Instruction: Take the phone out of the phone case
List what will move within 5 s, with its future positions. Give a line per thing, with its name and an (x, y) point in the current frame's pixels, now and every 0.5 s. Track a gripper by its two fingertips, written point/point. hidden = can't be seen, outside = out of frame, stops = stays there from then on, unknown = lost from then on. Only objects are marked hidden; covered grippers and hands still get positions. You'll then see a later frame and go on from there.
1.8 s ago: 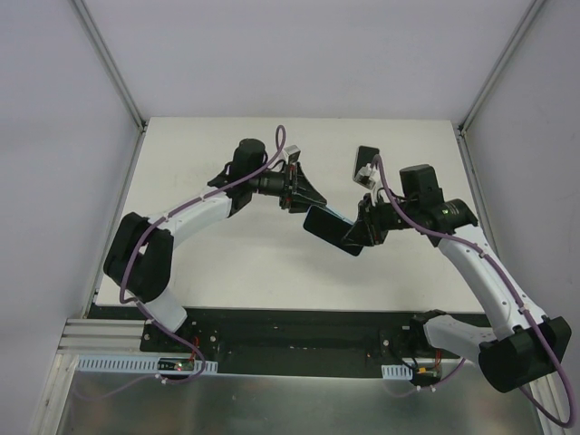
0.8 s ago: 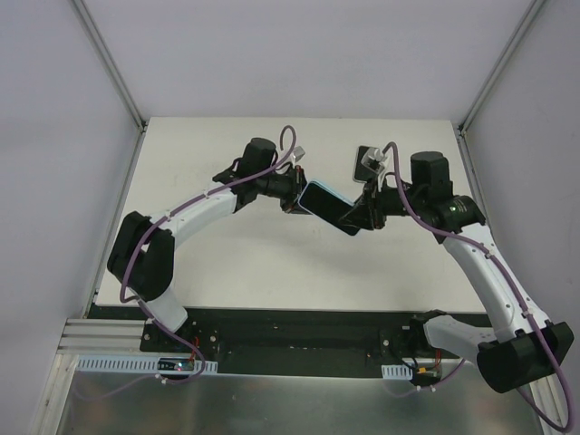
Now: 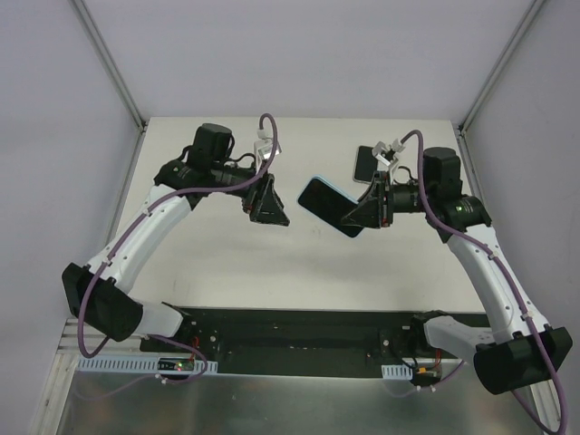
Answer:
black phone: (331, 207) (330, 208) (331, 210) (331, 220) (329, 222) (328, 223) (327, 225) (326, 226) (325, 228) (324, 226) (322, 221)
light blue phone case: (331, 207) (330, 208) (331, 210) (331, 220) (329, 222) (328, 223) (327, 225) (326, 226) (325, 228) (324, 226) (322, 221)
left gripper: (289, 223)/(283, 209) (300, 219)/(298, 210) (305, 220)/(302, 213) (304, 231)/(301, 221) (301, 236)/(300, 226) (298, 241)/(299, 232) (296, 245)/(298, 236) (294, 245)/(297, 236) (295, 242)/(299, 232) (293, 237)/(298, 228) (285, 229)/(284, 197)
right gripper: (341, 221)/(345, 218) (339, 222)/(343, 219) (339, 225)/(344, 222) (341, 233)/(345, 229) (340, 234)/(345, 231) (339, 236)/(344, 232) (339, 237)/(343, 233) (338, 237)/(343, 234) (336, 239)/(341, 235) (335, 237)/(340, 233) (333, 232)/(337, 229)

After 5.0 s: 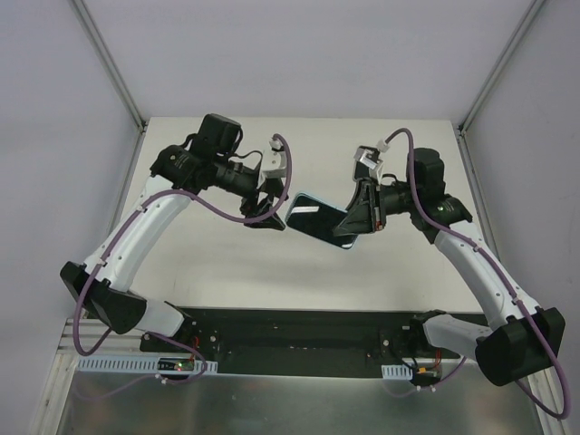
black phone: (322, 221) (322, 219) (324, 212) (325, 208) (326, 207) (326, 207) (326, 208) (326, 209) (324, 214) (323, 218) (316, 226)
light blue phone case: (322, 221) (323, 218) (324, 211) (325, 207) (326, 206) (326, 206) (326, 207) (326, 208) (324, 213) (323, 218) (316, 225)
left gripper: (285, 228)/(283, 194) (281, 218)/(276, 189) (298, 205)/(294, 201) (301, 206)/(297, 202) (302, 205)/(299, 201) (305, 207)/(301, 203) (308, 209)/(305, 204) (311, 212)/(307, 206) (309, 216)/(306, 211) (308, 221)/(306, 216) (303, 228)/(303, 223)
right gripper: (333, 232)/(337, 228) (331, 230)/(335, 227) (332, 223)/(336, 219) (332, 220)/(337, 216) (333, 219)/(338, 215) (333, 219)/(338, 215) (333, 220)/(338, 216) (333, 220)/(338, 216) (333, 220)/(336, 213) (332, 220)/(335, 210) (329, 213)/(333, 202)

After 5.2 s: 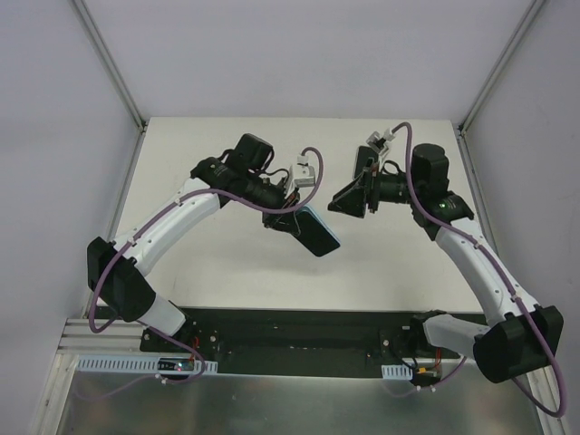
black phone: (312, 229) (313, 228) (313, 229) (312, 230) (312, 230) (314, 230) (313, 232) (305, 233) (289, 227) (277, 221) (277, 222)
light blue phone case: (313, 228) (314, 227) (314, 227) (314, 227) (314, 227) (319, 224) (328, 219) (341, 211) (341, 211) (334, 221) (351, 234)
left gripper: (300, 232)/(302, 226) (300, 232)/(303, 226) (300, 233)/(303, 227) (300, 233)/(303, 227) (300, 234)/(303, 227) (303, 233)/(305, 227) (301, 234)/(303, 228) (291, 235)/(293, 228) (275, 229)/(277, 223) (264, 223)/(266, 217) (263, 225)/(265, 218)
right gripper: (328, 208)/(333, 198) (317, 215)/(322, 205) (316, 216)/(320, 207) (316, 215)/(320, 207) (316, 215)/(319, 207) (318, 216)/(320, 210) (325, 210)/(327, 206) (337, 200)/(340, 197) (339, 201)/(342, 198) (334, 211)/(337, 208) (351, 223)/(354, 221)

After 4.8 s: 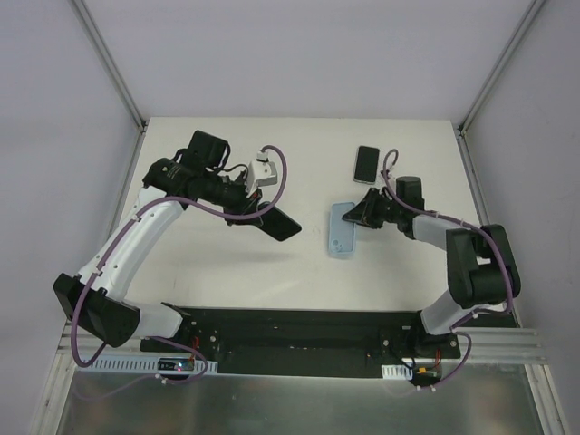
black phone: (275, 221) (280, 225) (283, 226) (289, 223) (309, 228) (317, 226) (321, 219) (328, 190) (335, 204) (340, 226) (341, 236)
light blue phone case: (342, 229) (370, 245) (372, 249) stops
left gripper: (262, 224)/(264, 217) (266, 227)/(268, 220) (269, 226)/(271, 220) (275, 224)/(276, 218) (294, 228)/(295, 222) (302, 225)/(302, 219) (306, 218)/(306, 212) (309, 192)/(306, 188) (308, 187)/(305, 183) (306, 188)/(303, 185) (304, 192)/(302, 189)
right gripper: (342, 218)/(345, 216) (369, 234)/(372, 231) (371, 231)/(384, 237) (372, 207)/(384, 212) (329, 232)/(335, 218) (322, 239)/(327, 230) (325, 233)/(329, 228) (331, 204)/(335, 202) (335, 217)/(339, 215) (338, 236)/(342, 235) (340, 245)/(344, 243)

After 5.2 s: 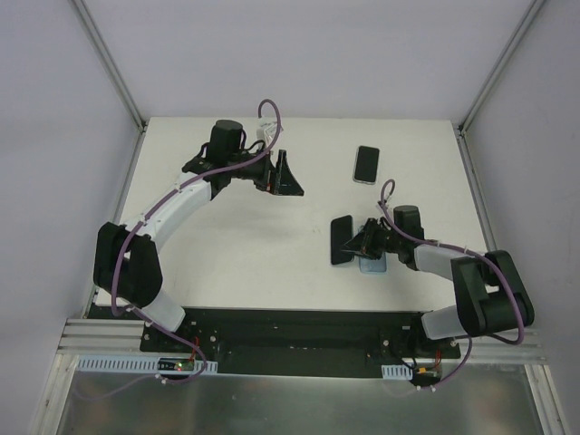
left gripper: (304, 194)/(301, 190) (303, 195)/(300, 191) (303, 196)/(300, 192) (303, 197)/(300, 192) (302, 198)/(299, 194) (300, 199)/(298, 194) (293, 202)/(291, 198) (287, 207)/(285, 202) stops
right gripper: (341, 249)/(344, 247) (339, 250)/(343, 249) (338, 250)/(346, 253) (337, 251)/(349, 256) (339, 250)/(352, 256) (343, 228)/(357, 237) (352, 185)/(366, 194) (355, 167)/(373, 172) (350, 169)/(373, 174) (348, 171)/(376, 175) (348, 173)/(377, 177)

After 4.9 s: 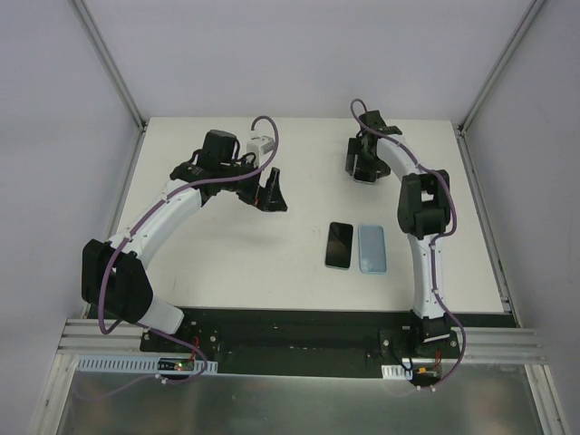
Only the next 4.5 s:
black phone with pale rim: (366, 164) (357, 172) (330, 187) (295, 213) (284, 235) (287, 242) (287, 242) (288, 243) (289, 243) (292, 239)
left gripper: (287, 209)/(285, 205) (286, 209)/(283, 204) (267, 215)/(265, 210) (240, 223)/(237, 219) (228, 223)/(224, 219) (227, 220)/(223, 216) (227, 218)/(223, 214) (225, 216)/(222, 212) (224, 215)/(220, 210) (224, 211)/(221, 206)
right gripper: (347, 172)/(378, 177) (344, 182)/(369, 186) (320, 198)/(344, 197) (285, 220)/(307, 214) (273, 239)/(295, 231) (276, 247)/(299, 237) (274, 246)/(297, 236) (275, 246)/(296, 235) (278, 246)/(296, 235) (282, 242)/(298, 230)

